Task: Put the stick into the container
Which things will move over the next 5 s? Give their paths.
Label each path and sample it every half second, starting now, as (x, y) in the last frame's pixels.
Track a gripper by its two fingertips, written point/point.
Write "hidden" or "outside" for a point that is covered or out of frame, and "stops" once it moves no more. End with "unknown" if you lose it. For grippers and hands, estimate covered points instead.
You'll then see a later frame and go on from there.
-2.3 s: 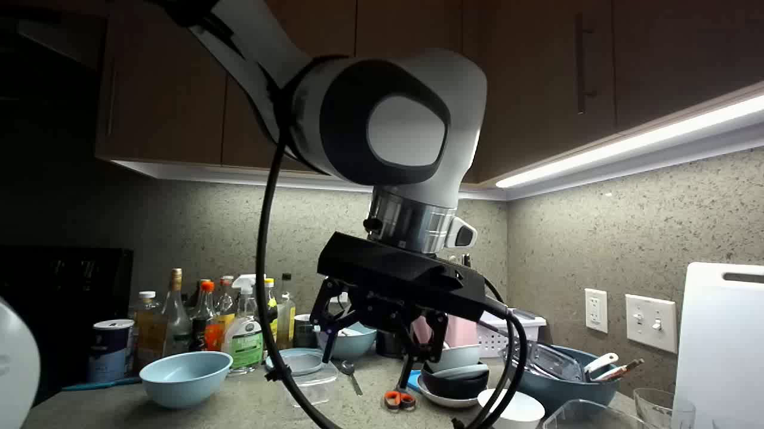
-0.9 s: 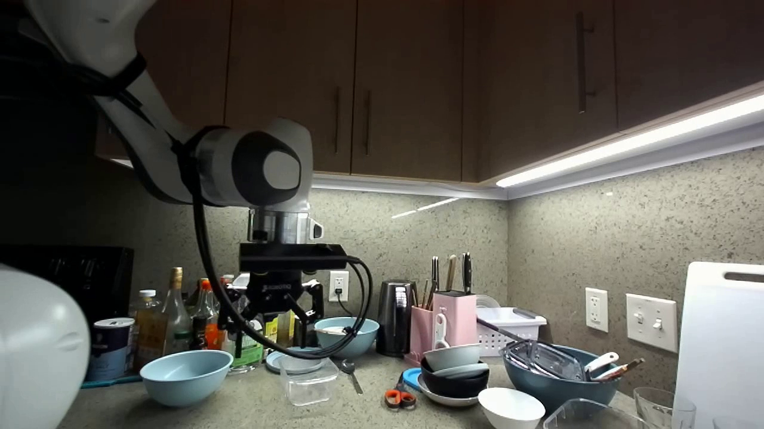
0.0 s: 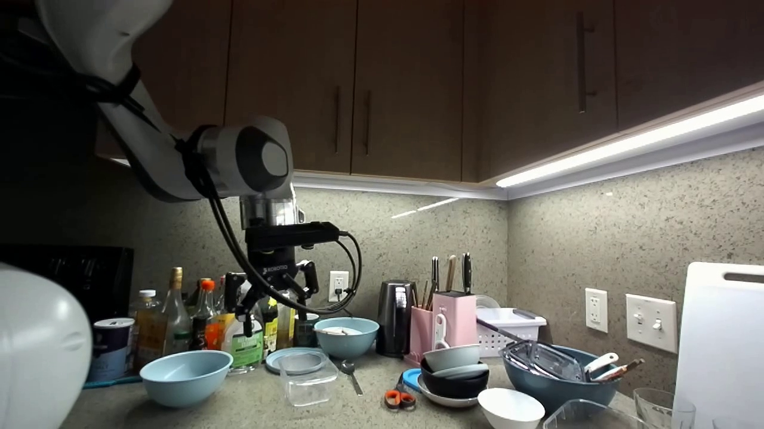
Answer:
gripper: (301, 322)/(251, 337) (287, 311)/(253, 328) (297, 310)/(263, 328) (329, 300)/(303, 322) (324, 307)/(295, 326) (325, 317)/(298, 333) (329, 316)/(303, 332) (326, 334)/(304, 348) (320, 344)/(310, 350) (313, 343)/(311, 345) (315, 338)/(306, 344)

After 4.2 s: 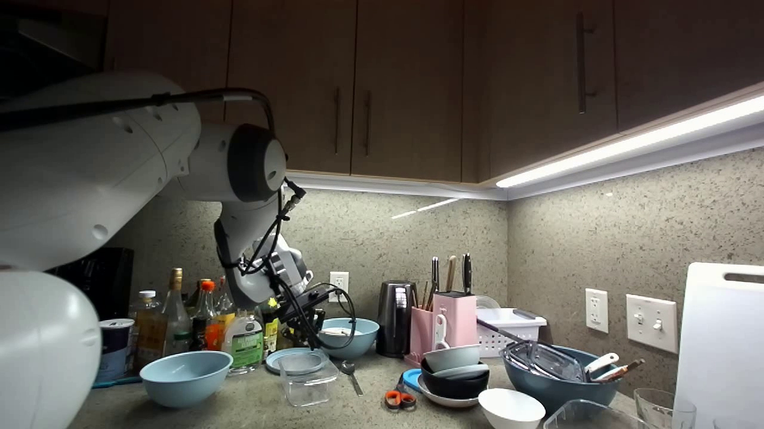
small white stick: (335, 330) (335, 330) (335, 330) (335, 330) (335, 330) (335, 330) (335, 330) (333, 329) (332, 321) (334, 310) (332, 307)
gripper: (317, 346)/(313, 349) (313, 339)/(306, 343) (317, 336)/(303, 346) (327, 320)/(303, 337) (321, 325)/(296, 341) (323, 329)/(307, 339) (321, 331)/(317, 333) (323, 327)/(321, 329) (327, 326)/(325, 328) (335, 319)/(333, 320) (332, 320)/(329, 322)

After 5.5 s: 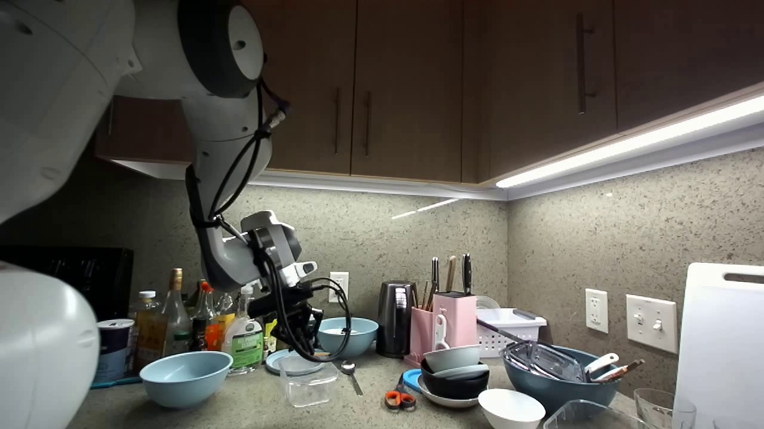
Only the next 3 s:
small white stick: hidden hidden hidden hidden (294, 377) (300, 377) (307, 386)
gripper: (312, 354)/(309, 355) (305, 358)/(302, 359) (290, 359)/(287, 360) (284, 367)/(280, 368) (292, 375)/(289, 376) (293, 376)/(290, 377) (301, 369)/(283, 375)

